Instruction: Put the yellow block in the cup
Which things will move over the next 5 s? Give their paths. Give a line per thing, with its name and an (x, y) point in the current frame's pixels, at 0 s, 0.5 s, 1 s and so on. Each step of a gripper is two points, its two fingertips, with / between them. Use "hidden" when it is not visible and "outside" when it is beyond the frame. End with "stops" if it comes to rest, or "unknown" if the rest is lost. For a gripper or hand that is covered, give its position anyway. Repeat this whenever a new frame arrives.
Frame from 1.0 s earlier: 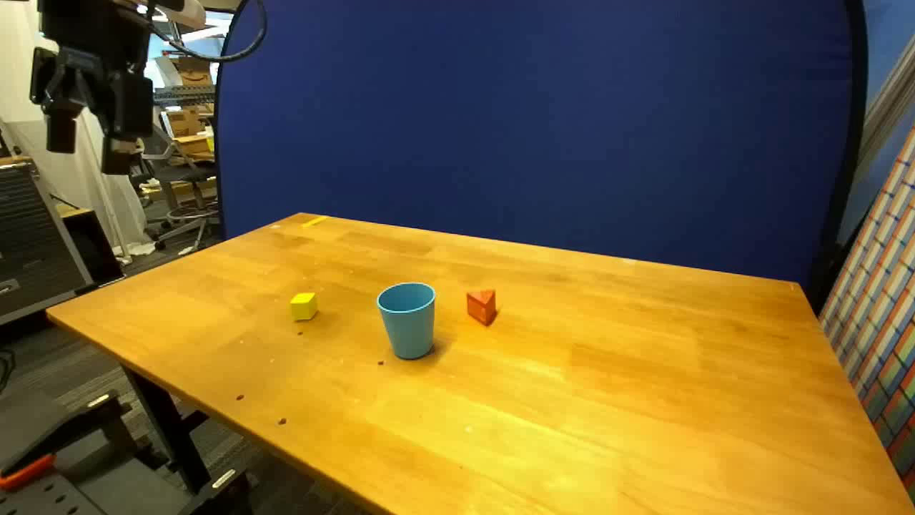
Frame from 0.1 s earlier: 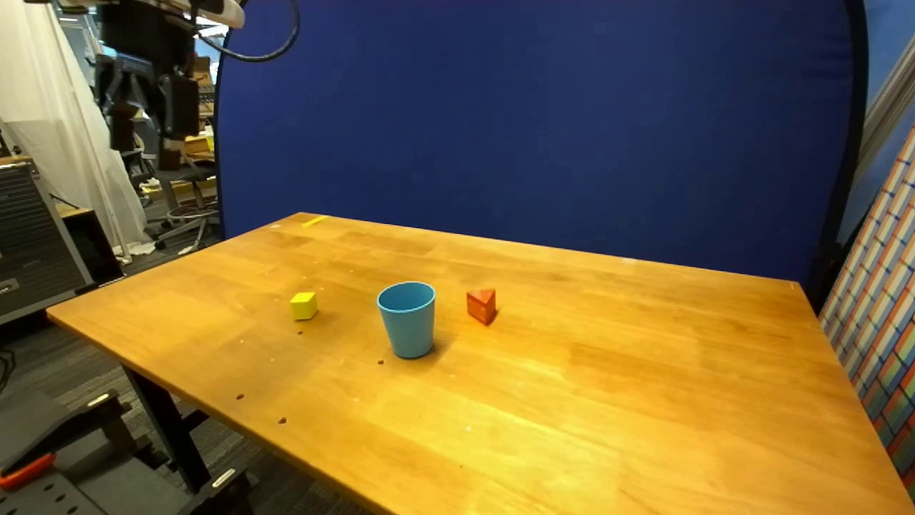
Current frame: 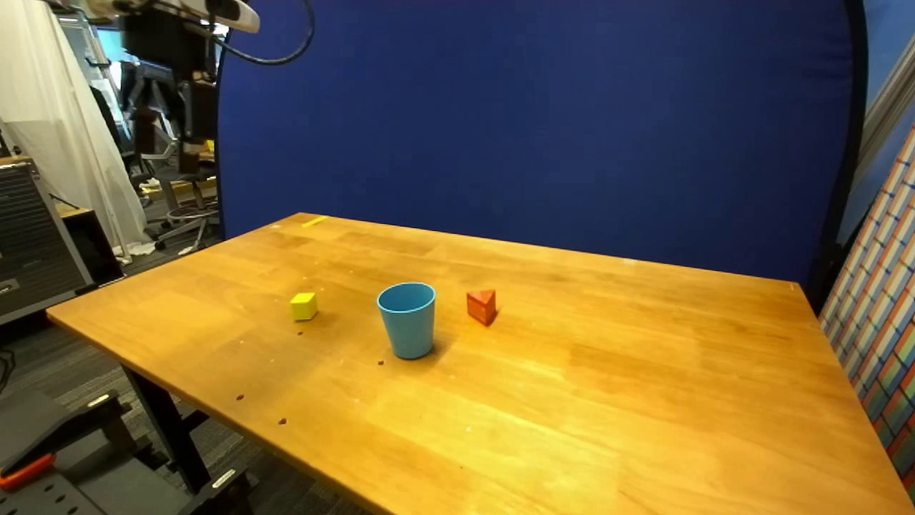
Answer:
yellow block: (303, 306) (303, 306) (303, 306) (303, 306) (303, 306) (310, 299) (333, 259) (355, 250) (383, 267) (409, 263) hidden
gripper: (189, 173)/(147, 155) (287, 230)/(260, 211) (312, 284)/(292, 263) (306, 307)/(296, 283) (295, 322)/(294, 302) (303, 317)/(305, 307) (330, 269)/(333, 260) (344, 267)/(352, 257) (373, 289)/(385, 278) (399, 283)/(410, 271) (383, 289)/(405, 262)

